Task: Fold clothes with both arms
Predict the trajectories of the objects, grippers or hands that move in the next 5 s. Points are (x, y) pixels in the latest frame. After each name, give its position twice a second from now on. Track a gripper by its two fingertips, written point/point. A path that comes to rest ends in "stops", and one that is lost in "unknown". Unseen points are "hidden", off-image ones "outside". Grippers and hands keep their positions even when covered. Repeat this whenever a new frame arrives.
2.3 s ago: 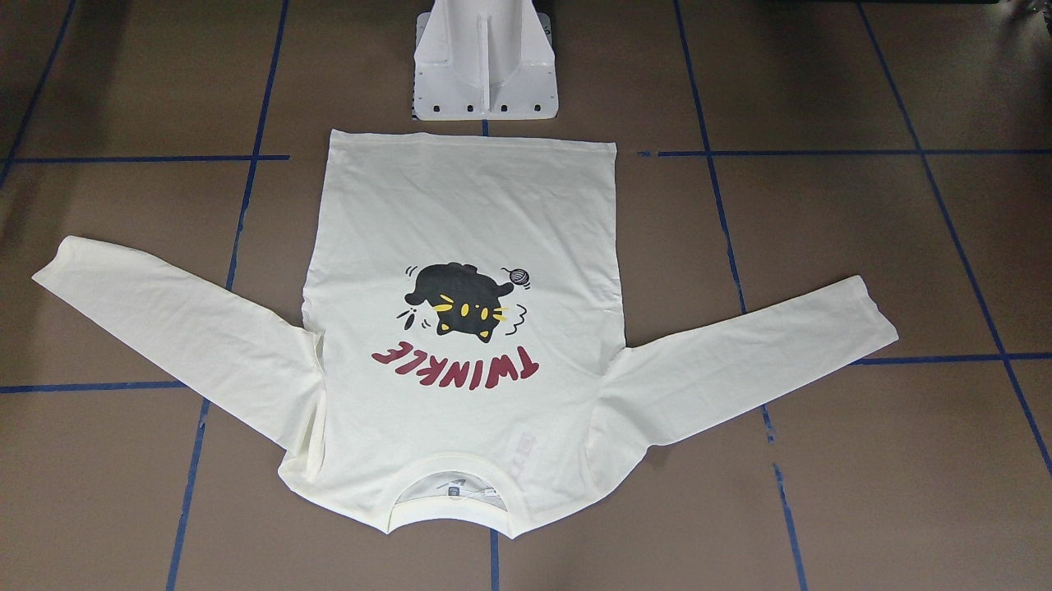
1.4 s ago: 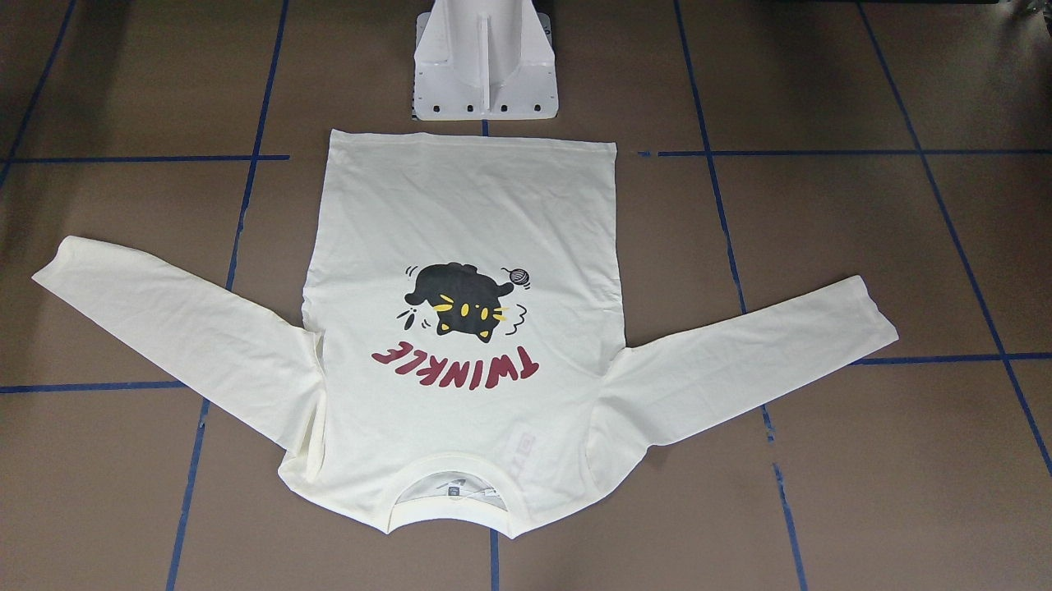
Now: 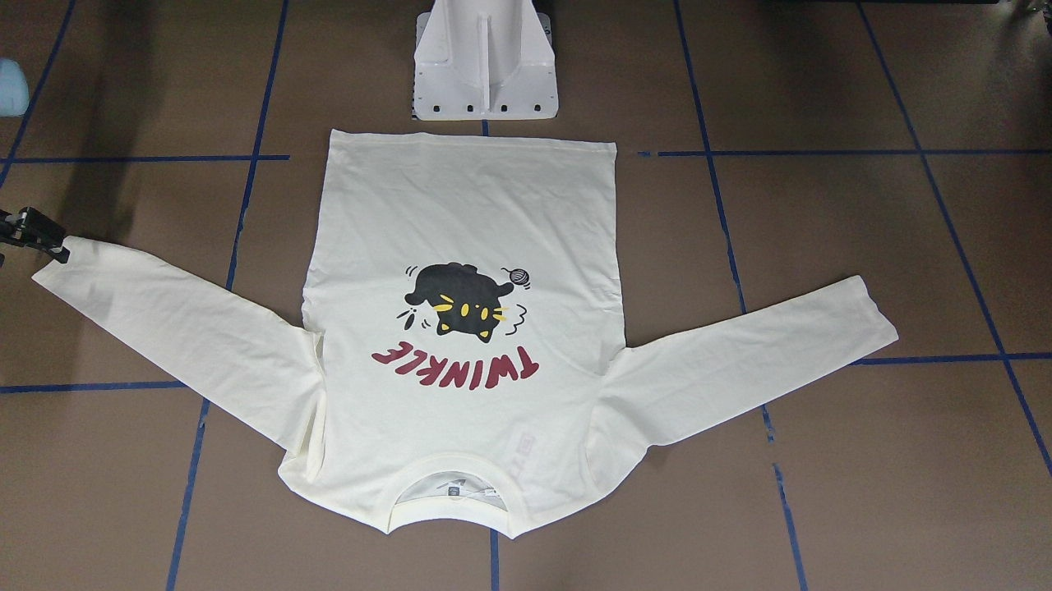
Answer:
white long-sleeve shirt: (468, 338) (468, 338) (468, 338) (468, 338) (468, 338) (469, 338) (472, 338) (480, 339) (489, 340) stops
robot's right gripper: (66, 260)/(6, 265) (81, 260)/(21, 264) (91, 256)/(33, 261) (93, 255)/(38, 260) (89, 257)/(59, 260) (80, 254)/(77, 254) (101, 257)/(100, 258) (213, 294)/(211, 294) (414, 282)/(412, 283) (535, 233)/(534, 234) (555, 230)/(553, 231)

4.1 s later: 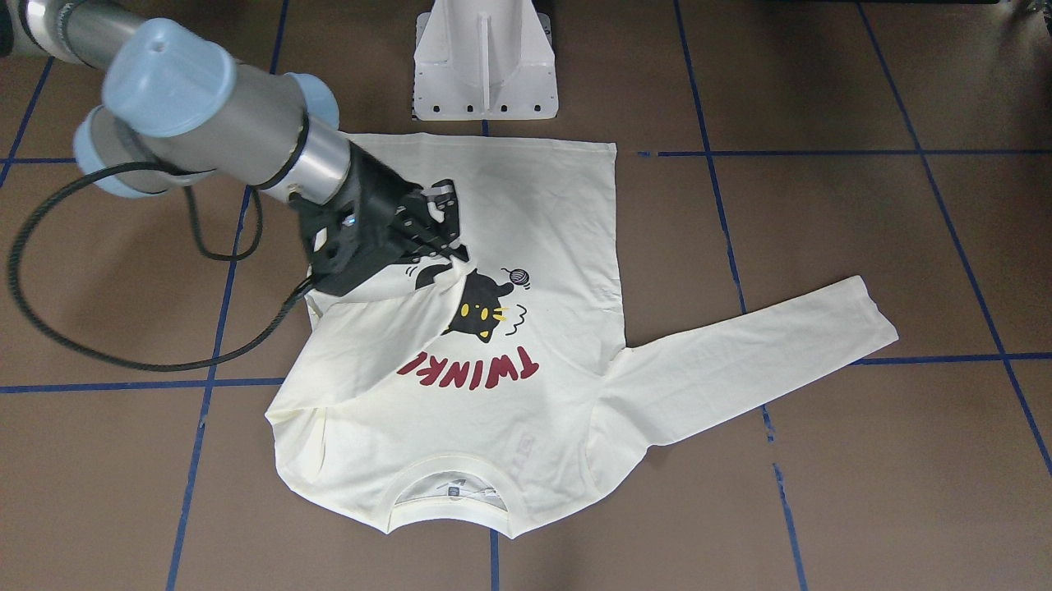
robot's left gripper: outside outside outside outside outside outside outside (1005, 290)/(956, 298) (928, 294)/(883, 304) (913, 302)/(867, 311) (907, 313)/(861, 323)
robot's right gripper: (465, 258)/(464, 259) (542, 231)/(541, 231) (566, 232)/(565, 233) (591, 226)/(590, 227) (641, 199)/(608, 220) (629, 213)/(574, 239) (509, 269)/(445, 281) (335, 314)/(265, 325) (208, 331)/(133, 344) (187, 328)/(112, 342) (187, 328)/(113, 341)

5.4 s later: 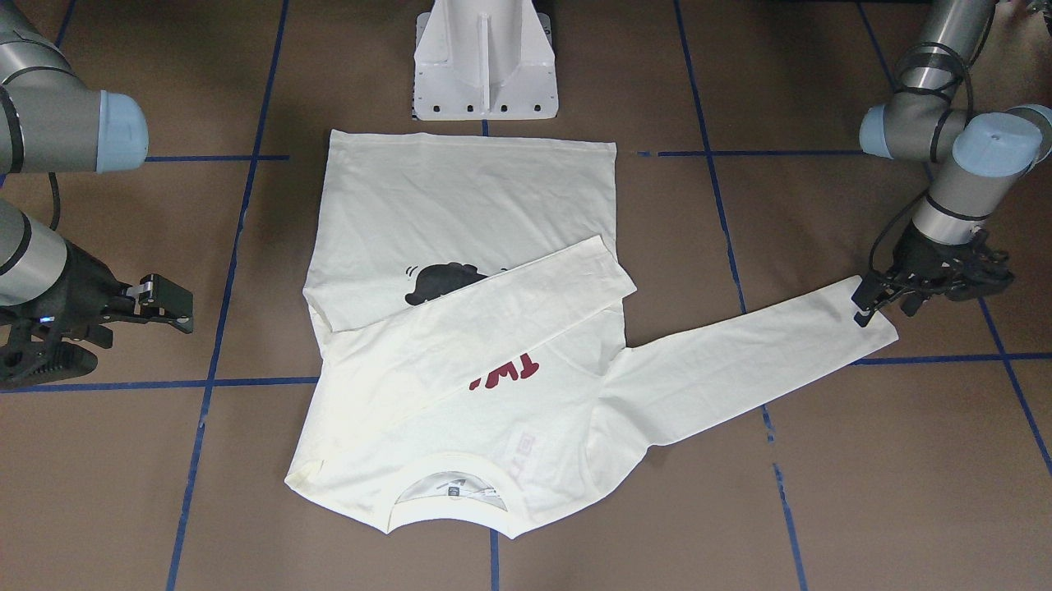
white long-sleeve shirt: (496, 338) (496, 338) (496, 338) (496, 338) (496, 338) (496, 338) (490, 338) (481, 337) (473, 337) stops
robot's left gripper: (904, 314)/(859, 323) (904, 312)/(860, 321) (895, 311)/(854, 319) (885, 313)/(854, 319) (878, 315)/(856, 319) (862, 317)/(861, 317) (831, 317)/(830, 317) (709, 319)/(707, 319) (552, 264)/(550, 264) (424, 209)/(422, 209) (369, 232)/(367, 232)
robot's right gripper: (189, 327)/(115, 341) (191, 327)/(116, 341) (192, 328)/(118, 342) (194, 328)/(119, 342) (194, 328)/(119, 342) (193, 328)/(119, 342) (178, 328)/(103, 340) (123, 312)/(49, 321) (83, 302)/(9, 309) stops

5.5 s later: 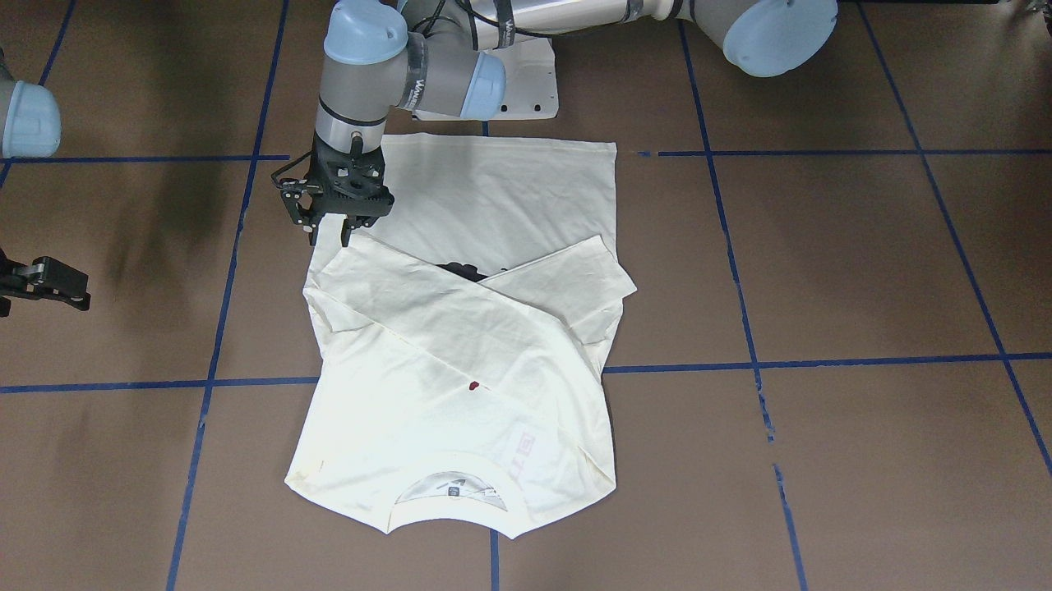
robot's left gripper: (341, 244)/(316, 243) (370, 230)/(307, 224) (477, 231)/(415, 225) (603, 220)/(545, 215) (656, 188)/(598, 182) (659, 186)/(600, 180) (658, 186)/(600, 180) (656, 185)/(597, 179) (655, 185)/(596, 178) (652, 185)/(594, 179) (623, 159)/(572, 164)
robot's right gripper: (85, 304)/(12, 310) (98, 301)/(25, 308) (194, 258)/(125, 264) (311, 209)/(255, 210) (368, 159)/(319, 158) (361, 148)/(314, 146) (360, 147)/(313, 144) (361, 148)/(319, 145) (348, 145)/(340, 144) (346, 142)/(345, 142) (351, 139)/(349, 139)

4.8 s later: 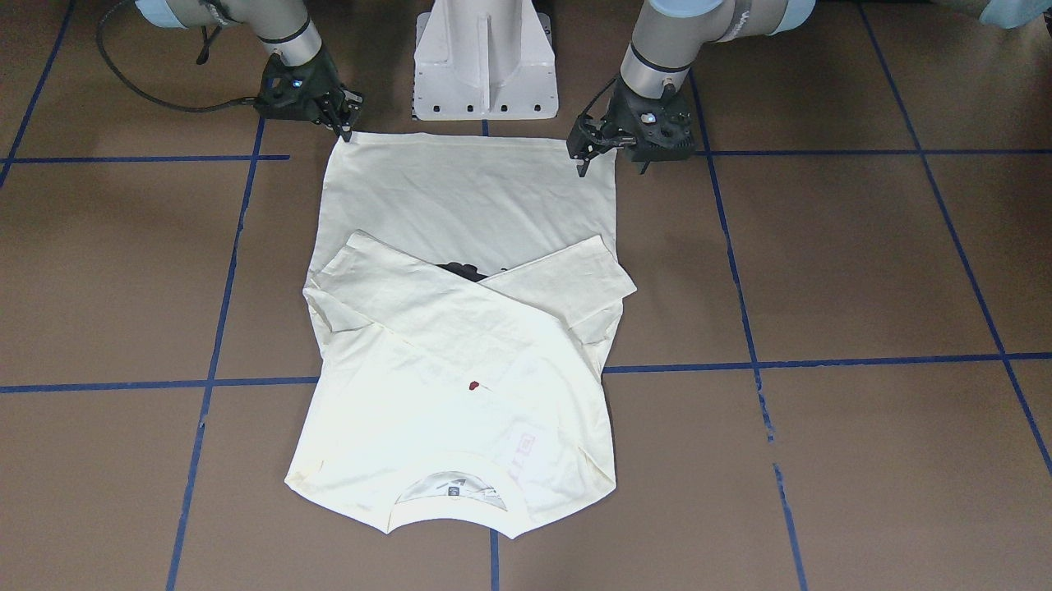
robot's left gripper: (636, 171)/(582, 173) (613, 147)/(571, 156) (623, 151)/(590, 159) (625, 154)/(594, 161) (623, 154)/(595, 160) (621, 155)/(597, 161) (619, 155)/(598, 159) (619, 154)/(598, 158) (624, 154)/(604, 158) (623, 151)/(603, 156) (616, 151)/(605, 153)

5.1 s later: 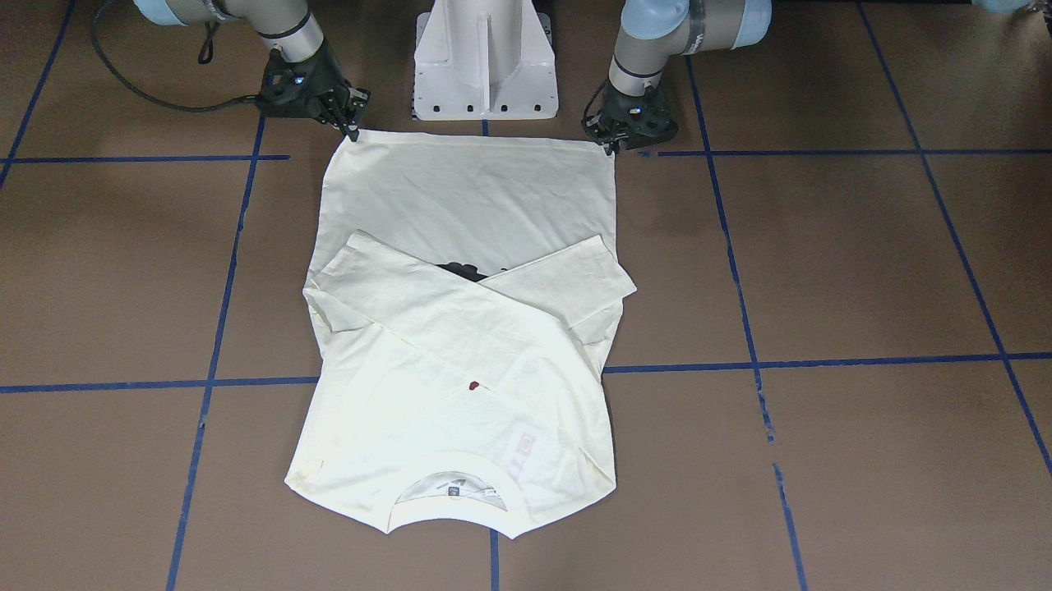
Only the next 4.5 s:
white long-sleeve shirt: (462, 333) (468, 317) (474, 301) (478, 286) (482, 271) (487, 257) (488, 279) (490, 301) (491, 312) (493, 321)
robot's left gripper: (613, 150)/(607, 152) (607, 139)/(606, 139) (599, 85)/(598, 85) (601, 41)/(601, 41) (602, 41)/(601, 41) (622, 82)/(621, 82) (642, 118)/(641, 119) (648, 154)/(647, 154) (666, 244)/(665, 244) (677, 308)/(676, 309)
robot's right gripper: (356, 140)/(355, 140) (357, 137)/(356, 137) (364, 100)/(362, 101) (349, 57)/(347, 57) (345, 61)/(344, 61) (341, 112)/(340, 112) (325, 178)/(323, 178) (305, 219)/(304, 219) (310, 278)/(309, 278) (306, 338)/(304, 338)

